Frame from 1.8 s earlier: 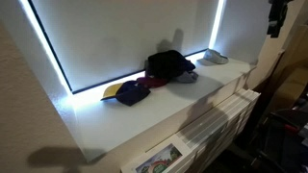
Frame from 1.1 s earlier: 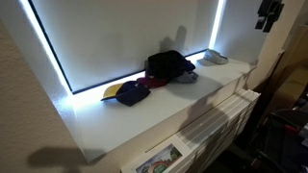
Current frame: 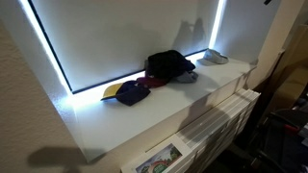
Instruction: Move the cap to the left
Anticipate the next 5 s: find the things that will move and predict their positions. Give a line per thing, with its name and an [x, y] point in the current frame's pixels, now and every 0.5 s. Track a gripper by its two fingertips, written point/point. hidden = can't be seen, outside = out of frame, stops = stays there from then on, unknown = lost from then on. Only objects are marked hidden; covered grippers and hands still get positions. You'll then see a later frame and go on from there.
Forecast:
robot gripper: [253, 0]/[266, 4] [239, 13]/[254, 20] [229, 41]/[244, 46] [226, 39]/[240, 43] [223, 37]/[236, 40] [221, 47]/[234, 48] [219, 55]/[232, 56] [220, 59]/[233, 58] [219, 56]/[232, 55] [216, 52]/[229, 51] [213, 48]/[225, 47]

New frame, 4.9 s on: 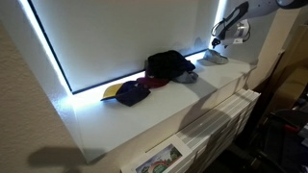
robot gripper: [213, 48]/[225, 47] [211, 50]/[222, 48] [209, 52]/[218, 50] [207, 54]/[215, 50] [206, 52]/[214, 49] [206, 49]/[214, 46] [203, 51]/[210, 49] [201, 53]/[208, 51] [201, 55]/[207, 53] [202, 55]/[206, 54] [204, 55]/[206, 55]

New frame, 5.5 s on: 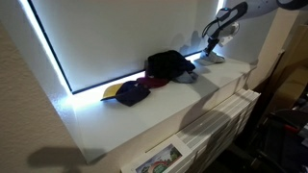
light grey cap: [212, 57] [208, 39] [205, 27] [201, 22] [196, 20] [188, 22] [180, 25] [178, 25] [176, 23] [169, 45] [167, 55]
robot gripper: [206, 55]/[208, 55] [203, 34]/[205, 33] [200, 19]/[202, 19] [197, 14]/[199, 13] [194, 10]/[195, 10] [188, 12]/[190, 12] [183, 13]/[185, 13] [181, 13]/[183, 13] [178, 11]/[181, 13] [171, 23]/[176, 26] [167, 31]/[175, 36]

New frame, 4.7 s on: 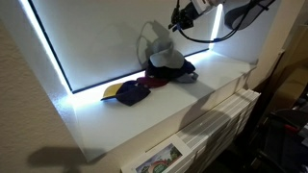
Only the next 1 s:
robot gripper: [169, 28]/[174, 31] [167, 32]/[176, 38] [164, 36]/[178, 45]

